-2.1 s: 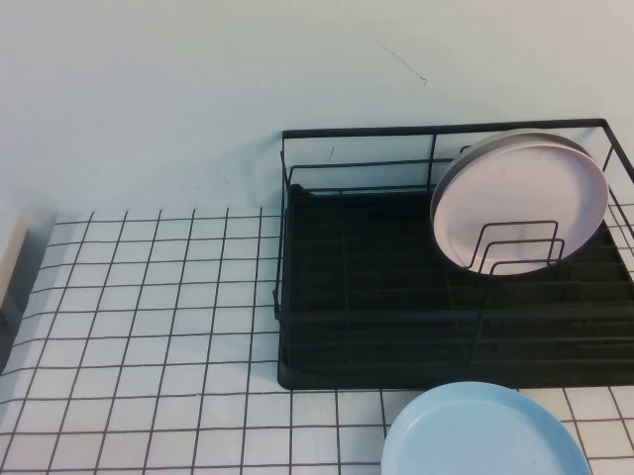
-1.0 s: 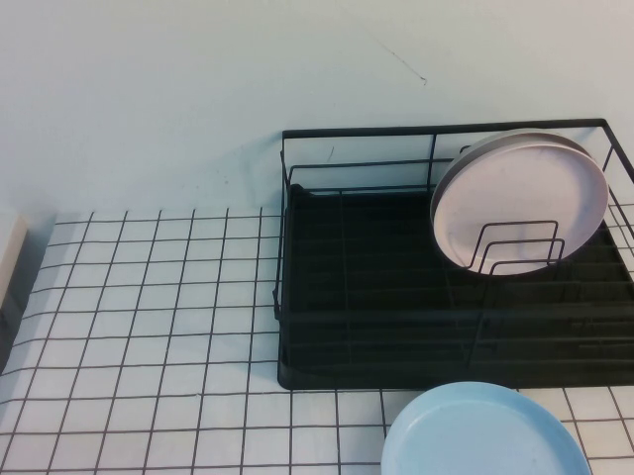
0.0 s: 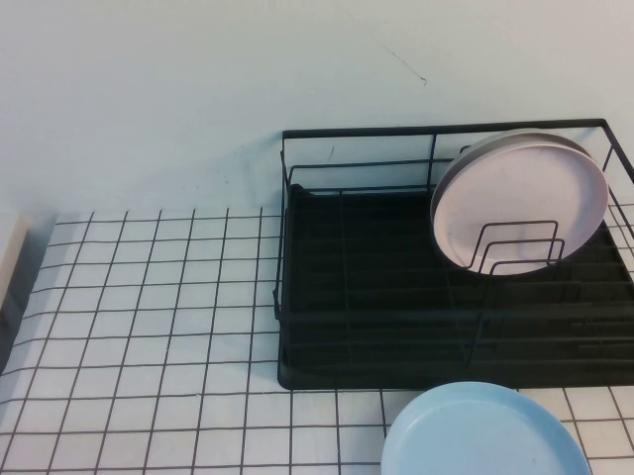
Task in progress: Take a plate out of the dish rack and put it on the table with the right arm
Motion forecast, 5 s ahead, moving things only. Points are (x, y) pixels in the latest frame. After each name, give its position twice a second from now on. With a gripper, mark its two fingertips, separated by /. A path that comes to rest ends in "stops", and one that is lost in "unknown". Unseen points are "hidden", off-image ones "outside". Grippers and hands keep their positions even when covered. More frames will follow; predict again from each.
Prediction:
robot's right gripper: outside outside outside outside outside (611, 179)/outside (601, 174)/(610, 163) (553, 176)/(558, 140) (556, 153)/(557, 121) (547, 145)/(550, 114) (537, 160)/(541, 131)

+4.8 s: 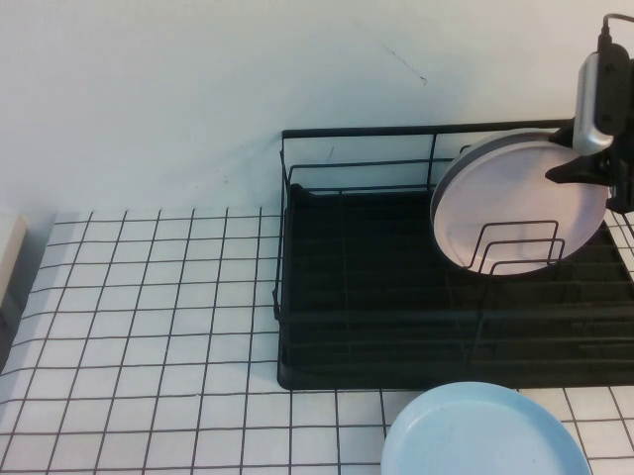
pale pink plate: (521, 210) (519, 212) (554, 163) (548, 207) (517, 348) (494, 441) (489, 457) (486, 463) stops
robot's right gripper: (541, 156)/(545, 126) (536, 154)/(538, 144) (614, 84)/(617, 71) (590, 206)/(594, 202) (561, 429)/(567, 424) (536, 413)/(550, 401) (576, 435)/(589, 412) (626, 361)/(628, 356) outside outside outside

